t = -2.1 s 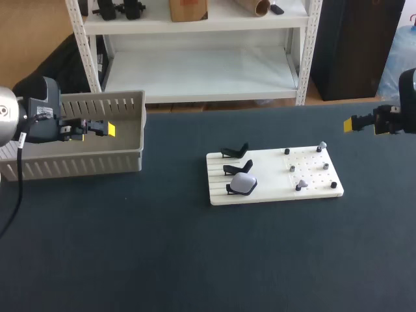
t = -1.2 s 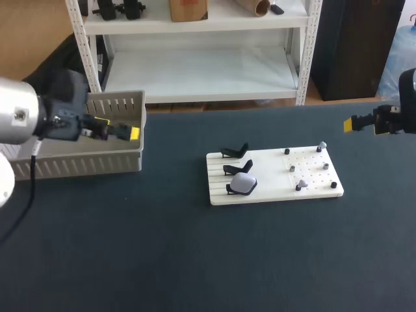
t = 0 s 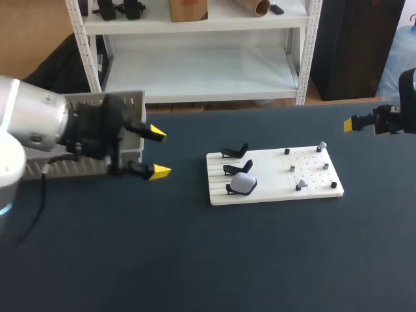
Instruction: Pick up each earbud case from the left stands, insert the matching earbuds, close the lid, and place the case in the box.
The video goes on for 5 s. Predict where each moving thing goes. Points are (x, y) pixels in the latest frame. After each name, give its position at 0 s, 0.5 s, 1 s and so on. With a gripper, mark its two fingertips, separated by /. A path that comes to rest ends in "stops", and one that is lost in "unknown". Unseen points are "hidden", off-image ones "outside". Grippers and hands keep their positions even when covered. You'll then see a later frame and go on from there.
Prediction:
lavender earbud case: (243, 183) (243, 183) (243, 183) (243, 183) (243, 183) (243, 183) (243, 183) (243, 182) (242, 178) (242, 169) (249, 160)
robot's left gripper: (164, 139)/(168, 170) (202, 156)/(208, 187) (209, 157)/(216, 188) (212, 163)/(221, 192) (227, 167)/(234, 195) (234, 172)/(240, 195) (240, 175)/(244, 194) (241, 179)/(243, 191) (241, 181)/(242, 187) (238, 166)/(240, 173) (248, 149)/(252, 155)
robot's right gripper: (347, 128)/(376, 130) (347, 128)/(376, 130) (347, 128)/(376, 130) (347, 128)/(376, 130) (347, 128)/(376, 130) (347, 128)/(376, 130) (347, 128)/(376, 130) (347, 128)/(376, 130) (347, 128)/(376, 130) (347, 128)/(376, 130) (316, 144)/(344, 144)

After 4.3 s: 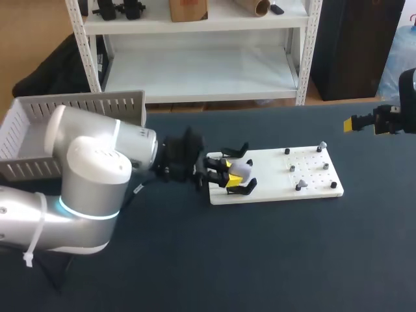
lavender earbud case: (239, 173) (246, 164) (254, 154) (260, 147) (260, 148) (253, 151) (247, 141) (248, 133) (250, 126) (251, 122) (251, 122)
robot's left gripper: (239, 173)/(240, 180) (241, 154)/(244, 160) (255, 148)/(259, 155) (259, 147)/(262, 154) (259, 150)/(263, 157) (254, 156)/(256, 163) (249, 139)/(250, 147) (250, 125)/(252, 133) stops
robot's right gripper: (347, 128)/(376, 130) (339, 132)/(367, 134) (291, 152)/(319, 151) (274, 155)/(300, 151) (271, 148)/(296, 144) (299, 147)/(324, 136) (318, 149)/(346, 136) (324, 153)/(354, 139) (312, 154)/(341, 137) (319, 153)/(334, 144) (319, 153)/(333, 145)

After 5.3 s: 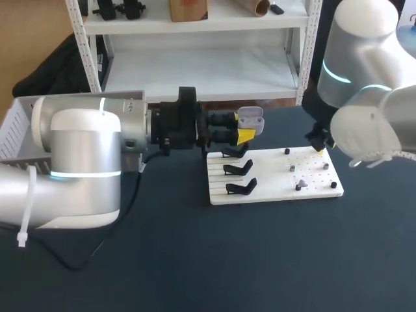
lavender earbud: (322, 146) (320, 145) (318, 144) (317, 142) (318, 143) (310, 133) (284, 118) (264, 109) (256, 115) (256, 120) (256, 121)
robot's right gripper: (320, 152)/(330, 146) (322, 151)/(327, 148) (324, 145)/(329, 142) (312, 145)/(318, 142) (313, 145)/(320, 142) (307, 134)/(315, 132) (285, 119)/(294, 121) (262, 106)/(270, 108) (255, 114)/(263, 116) (256, 119)/(263, 121) (256, 118)/(264, 120)

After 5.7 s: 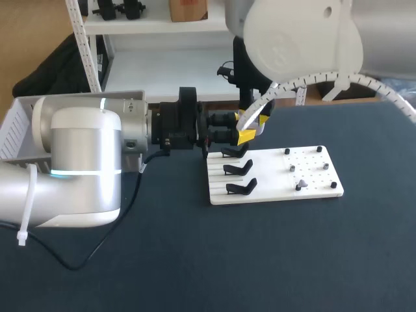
lavender earbud: (302, 185) (302, 185) (302, 185) (302, 185) (302, 185) (302, 185) (302, 185) (302, 185) (302, 185) (303, 185) (307, 171)
robot's right gripper: (254, 121)/(262, 123) (246, 119)/(266, 124) (257, 140)/(293, 144) (289, 174)/(329, 183) (289, 186)/(325, 195) (295, 192)/(317, 198) (296, 187)/(314, 191) (297, 187)/(310, 189) (298, 187)/(309, 190) (300, 189)/(307, 190) (304, 175)/(311, 177)

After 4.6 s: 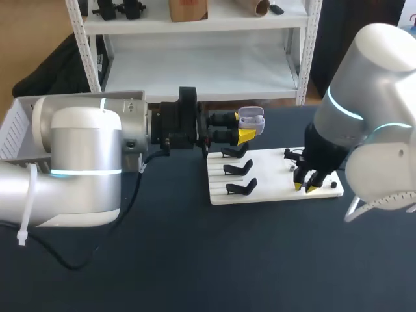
lavender earbud: (303, 185) (308, 167) (300, 124) (269, 105) (251, 110) (249, 114) (249, 118) stops
robot's right gripper: (300, 188)/(307, 190) (306, 169)/(313, 171) (300, 124)/(308, 124) (264, 103)/(272, 101) (246, 109)/(254, 106) (245, 117)/(253, 114) (246, 119)/(254, 116) (246, 122)/(253, 119) (240, 116)/(257, 111) (250, 102)/(270, 97) (249, 110)/(267, 106)

